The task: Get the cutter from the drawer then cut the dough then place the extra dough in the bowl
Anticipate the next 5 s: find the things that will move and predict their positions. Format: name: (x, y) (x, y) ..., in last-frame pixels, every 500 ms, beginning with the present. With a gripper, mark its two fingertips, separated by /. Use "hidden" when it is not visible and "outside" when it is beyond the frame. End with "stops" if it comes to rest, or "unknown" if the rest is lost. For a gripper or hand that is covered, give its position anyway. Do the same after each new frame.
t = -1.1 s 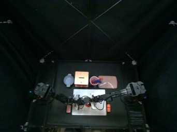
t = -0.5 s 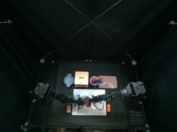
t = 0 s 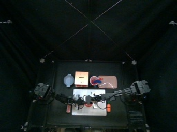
red dough ring: (89, 103) (89, 103) (89, 102) (89, 102) (89, 102) (89, 102) (88, 101) (85, 94) (80, 83) (71, 79) (70, 82)
round cutter with red dough: (89, 102) (92, 101) (96, 99) (98, 99) (99, 98) (99, 98) (99, 98) (99, 98) (99, 98) (97, 98) (96, 98)
robot's left gripper: (85, 100)/(85, 104) (85, 100)/(85, 104) (85, 96)/(85, 101) (86, 94)/(86, 100) (87, 95)/(87, 101) (87, 96)/(87, 101) (87, 97)/(86, 101) (85, 92)/(85, 96) (80, 80)/(80, 84) (68, 75)/(70, 78) (69, 77)/(71, 81)
robot's right gripper: (88, 104)/(88, 101) (95, 99)/(95, 96) (98, 99)/(98, 96) (98, 100)/(97, 95) (97, 100)/(96, 95) (96, 101)/(96, 95) (97, 101)/(96, 95) (97, 101)/(96, 95) (96, 100)/(96, 94) (96, 100)/(96, 95) (93, 100)/(93, 94)

